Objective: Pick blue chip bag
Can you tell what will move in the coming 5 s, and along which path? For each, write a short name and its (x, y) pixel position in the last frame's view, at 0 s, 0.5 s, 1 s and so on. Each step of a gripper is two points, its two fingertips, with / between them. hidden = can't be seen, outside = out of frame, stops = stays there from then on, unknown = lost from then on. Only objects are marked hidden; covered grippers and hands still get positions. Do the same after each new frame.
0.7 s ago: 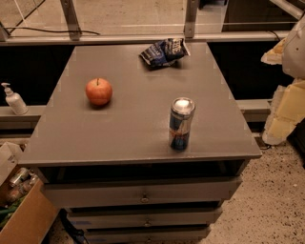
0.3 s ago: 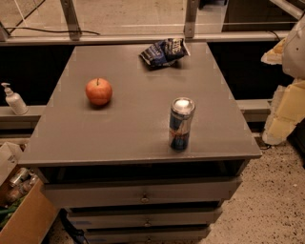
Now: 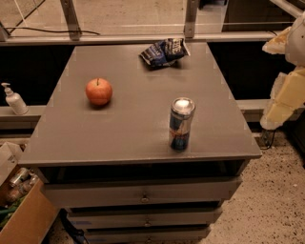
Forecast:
blue chip bag: (164, 53) (164, 53) (164, 53) (164, 53) (164, 53) (164, 53) (164, 53) (163, 53) (162, 53) (159, 53) (156, 53)
robot gripper: (267, 126)/(264, 49) (244, 94)/(245, 27) (231, 84)/(236, 21) (214, 81)/(226, 23) (187, 75)/(205, 28) (166, 71)/(186, 33) (153, 69)/(173, 37) (144, 66)/(163, 40) (144, 63)/(159, 42) (147, 58)/(155, 45) (149, 55)/(154, 47)

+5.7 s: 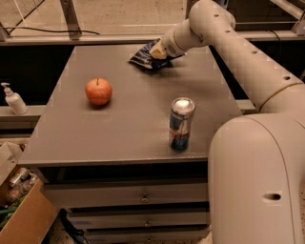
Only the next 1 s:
blue chip bag: (156, 54) (156, 44) (156, 36)
robot gripper: (151, 54)/(154, 48) (153, 41)/(156, 36) (155, 31)/(158, 26)

